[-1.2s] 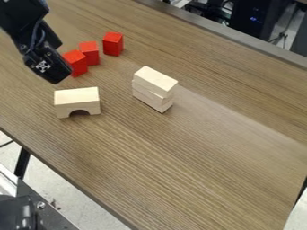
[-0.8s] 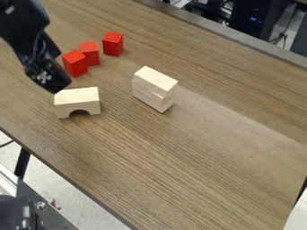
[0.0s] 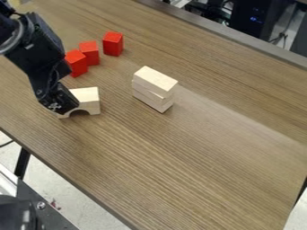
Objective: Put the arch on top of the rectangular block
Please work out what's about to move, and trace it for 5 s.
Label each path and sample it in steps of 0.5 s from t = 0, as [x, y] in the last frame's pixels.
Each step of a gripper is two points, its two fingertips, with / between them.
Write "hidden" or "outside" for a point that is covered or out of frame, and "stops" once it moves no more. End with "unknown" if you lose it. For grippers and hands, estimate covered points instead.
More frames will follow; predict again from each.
wooden arch block: [77, 102] [77, 102] [77, 102] [78, 102] [79, 97] [88, 86] [104, 72] [121, 59] [138, 63] [147, 66] [153, 66]
black robot gripper: [71, 108]/[67, 73] [77, 102]/[71, 70] [82, 104]/[76, 74] [79, 109]/[76, 86] [79, 104]/[77, 82] [87, 93]/[89, 71] [101, 76]/[107, 56] [116, 62]/[127, 44] [133, 66]/[147, 49] [141, 68]/[156, 53] [148, 67]/[163, 53]

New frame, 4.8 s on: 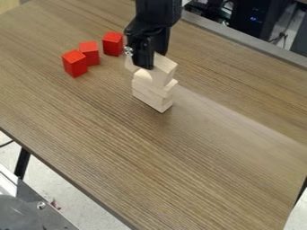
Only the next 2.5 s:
wooden arch block: [151, 66] [157, 66] [161, 67] stops
black robot gripper: [145, 67]/[160, 53] [152, 66]/[167, 53] [156, 67]/[170, 54] [158, 66]/[171, 54] [158, 67]/[171, 55] [151, 76]/[170, 58]

